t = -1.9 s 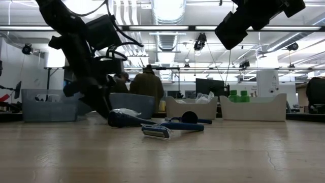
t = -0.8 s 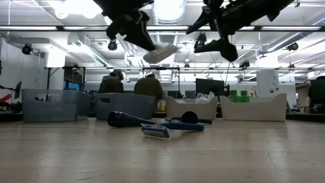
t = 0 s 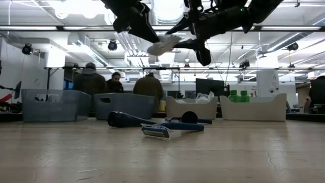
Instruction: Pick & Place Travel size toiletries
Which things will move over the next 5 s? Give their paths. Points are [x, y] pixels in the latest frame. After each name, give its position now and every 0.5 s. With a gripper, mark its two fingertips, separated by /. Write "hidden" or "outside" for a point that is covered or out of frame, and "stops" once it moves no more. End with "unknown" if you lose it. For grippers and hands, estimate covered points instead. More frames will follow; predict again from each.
white plastic-wrapped packet: [164, 45] [165, 46] [169, 49] [185, 69] [193, 83] [190, 91] [189, 96] [188, 102] stops
robot's left gripper: [156, 40]/[156, 41] [156, 40]/[156, 41] [151, 40]/[151, 41] [139, 34]/[139, 33] [134, 39]/[134, 38] [134, 39]/[134, 38] [132, 40]/[133, 39] [132, 40]/[133, 39] [132, 40]/[133, 38] [132, 38]/[133, 34] [131, 39]/[130, 32]
robot's right gripper: [165, 36]/[168, 46] [168, 41]/[169, 42] [173, 42]/[173, 44] [187, 63]/[188, 64] [195, 75]/[196, 76] [191, 85]/[192, 85] [193, 100]/[193, 100] [189, 101]/[194, 100] [189, 81]/[197, 81] [201, 50]/[208, 55] [215, 36]/[219, 46]

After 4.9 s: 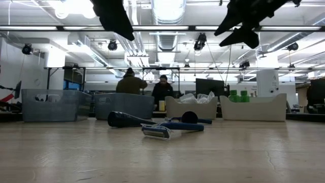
blue disposable razor: [188, 121] [188, 121] [188, 121] [188, 121] [188, 121] [185, 113] [185, 75] [195, 36] [199, 3] [191, 1] [183, 1]
robot's left gripper: [130, 38]/[129, 31] [131, 44]/[131, 37] [131, 44]/[131, 36] [131, 44]/[131, 36] [131, 44]/[130, 37] [130, 44]/[130, 37] [133, 38]/[132, 32] [149, 24]/[149, 19] [178, 1]/outside outside outside
robot's right gripper: [215, 37]/[220, 46] [213, 50]/[216, 59] [198, 67]/[196, 70] [180, 92]/[177, 91] [176, 116]/[174, 115] [173, 116]/[173, 116] [176, 75]/[176, 76] [185, 32]/[184, 34] outside outside outside

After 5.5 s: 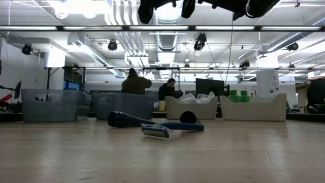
blue disposable razor: [174, 2] [169, 4] [151, 9] [147, 11] [147, 11] hidden [149, 4] [140, 19] [134, 57] [130, 81] [127, 95]
robot's left gripper: outside [177, 1]/outside [159, 14]/[160, 13] [153, 19]/[154, 19] [153, 16]/[153, 17] [158, 7]/[157, 9] [157, 4]/[157, 6] [146, 31]/[146, 32] [135, 66]/[136, 66] [136, 88]/[136, 88] [130, 96]/[131, 96]
robot's right gripper: outside outside outside/[174, 3] outside/[170, 2] outside outside/[159, 9] outside [167, 3]/[168, 11] outside/[194, 3] [202, 7]/[203, 9] [203, 14]/[203, 17]

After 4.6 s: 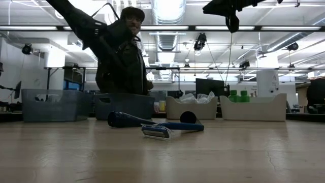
blue disposable razor: [129, 85] [127, 95] hidden hidden hidden hidden hidden hidden hidden hidden hidden
robot's left gripper: [134, 91]/[135, 91] [129, 96]/[130, 96] [124, 98]/[129, 97] [135, 65]/[140, 62] [141, 29]/[144, 23] [138, 13]/[138, 1] [138, 45]/[135, 36] [123, 31]/[115, 15] [115, 23]/[105, 3] [113, 25]/[103, 5] [112, 25]/[101, 6]
robot's right gripper: [203, 10]/[203, 12] [203, 13]/[203, 17] [202, 12]/[203, 18] [207, 7]/[207, 15] [220, 8]/[220, 18] outside/[231, 11] outside [222, 22]/[207, 34] [183, 104]/[161, 103] [182, 126]/[168, 123] [181, 136]/[177, 135]

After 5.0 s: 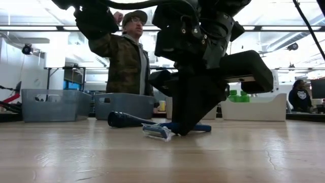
blue disposable razor: [175, 131] [189, 111] [188, 59] [187, 7] hidden hidden hidden hidden hidden hidden hidden
robot's left gripper: [112, 25]/[101, 6] [105, 9]/outside outside outside outside outside outside outside outside outside outside
robot's right gripper: [181, 136]/[177, 135] [194, 115]/[191, 116] [195, 53]/[193, 54] [176, 3]/[175, 4] outside outside outside outside outside outside outside

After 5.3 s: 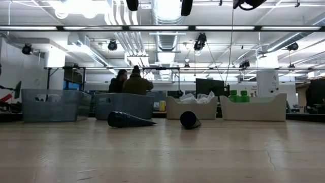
blue disposable razor: hidden [158, 7] [148, 34] [137, 67] hidden hidden hidden hidden hidden hidden hidden
robot's left gripper: outside outside [151, 28]/[152, 27] [134, 60]/[136, 60] [132, 91]/[134, 91] [125, 98]/[129, 98] [135, 84]/[141, 82] [143, 38]/[147, 33] [141, 58]/[144, 51] [131, 111]/[136, 108] [126, 126]/[130, 125]
robot's right gripper: outside [159, 4]/[161, 18] [163, 11]/[166, 23] [169, 31]/[171, 38] [170, 34]/[172, 41] [172, 40]/[174, 47] [171, 33]/[173, 43] [182, 35]/[183, 46] [192, 38]/[190, 49] [192, 35]/[191, 45] [192, 35]/[192, 44]

